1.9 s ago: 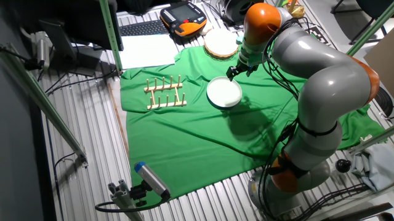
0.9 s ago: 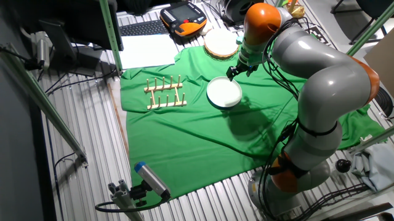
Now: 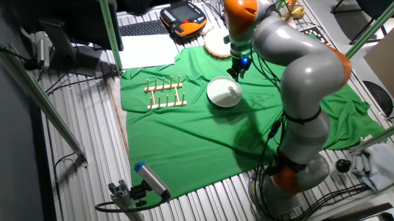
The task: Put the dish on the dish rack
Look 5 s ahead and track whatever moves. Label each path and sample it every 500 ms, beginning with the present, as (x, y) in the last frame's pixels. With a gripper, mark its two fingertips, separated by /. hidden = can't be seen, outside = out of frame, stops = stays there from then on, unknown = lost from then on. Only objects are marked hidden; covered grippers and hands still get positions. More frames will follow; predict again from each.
gripper: (236, 80)/(241, 77) (238, 79)/(238, 79) (238, 79)/(238, 79) (238, 79)/(238, 79) (238, 79)/(238, 79) (237, 79)/(237, 79) (232, 80)/(232, 80) (222, 81)/(227, 79) (215, 83)/(223, 80) (210, 85)/(218, 83) (206, 88)/(215, 86)

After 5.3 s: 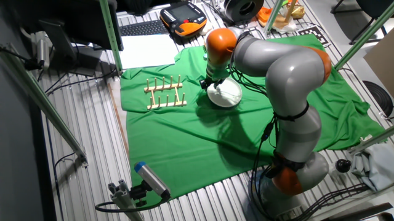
white dish: (224, 93) (224, 93) (224, 93) (224, 93) (224, 93) (224, 91) (225, 88) (228, 85) (232, 82) (236, 79) (236, 78)
gripper: (205, 89)/(213, 87) (204, 92)/(212, 90) (204, 93)/(211, 91) (205, 93)/(210, 91) (205, 93)/(210, 91) (207, 92)/(208, 92) (208, 90)/(208, 90) (211, 86)/(211, 86) (216, 82)/(216, 82) (219, 80)/(220, 79) (219, 79)/(220, 79)

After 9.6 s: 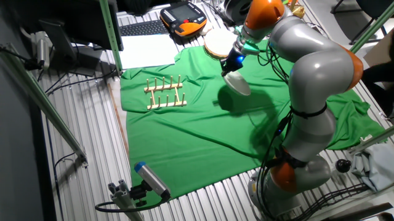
white dish: (236, 82) (234, 83) (232, 83) (231, 83) (230, 83) (227, 83) (219, 84) (210, 86) (200, 87) stops
gripper: (221, 75)/(222, 75) (217, 76)/(218, 76) (217, 76)/(218, 76) (217, 76)/(218, 76) (217, 76)/(218, 76) (216, 76)/(217, 76) (207, 73)/(208, 73) (199, 74)/(199, 74) (187, 75)/(188, 75) stops

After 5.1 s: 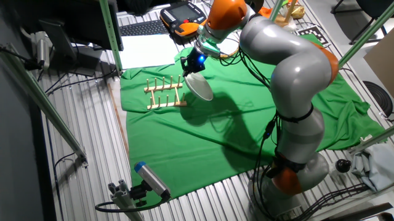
white dish: (198, 86) (195, 81) (194, 78) (194, 77) (193, 77) (191, 79) (189, 80) (183, 79) (175, 80) (173, 80) (172, 80)
gripper: (184, 75)/(185, 75) (180, 69)/(181, 69) (180, 67)/(181, 67) (180, 67)/(181, 67) (180, 67)/(181, 68) (180, 67)/(180, 68) (178, 66)/(178, 66) (171, 64)/(171, 64) (164, 63)/(165, 64) stops

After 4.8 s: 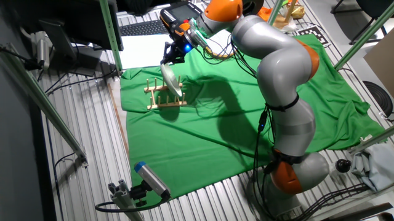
gripper: (162, 63)/(162, 63) (163, 65)/(163, 65) (164, 65)/(165, 66) (166, 65)/(166, 65) (167, 63)/(167, 64) (169, 64)/(169, 64) (169, 64)/(170, 65) (169, 64)/(171, 66) stops

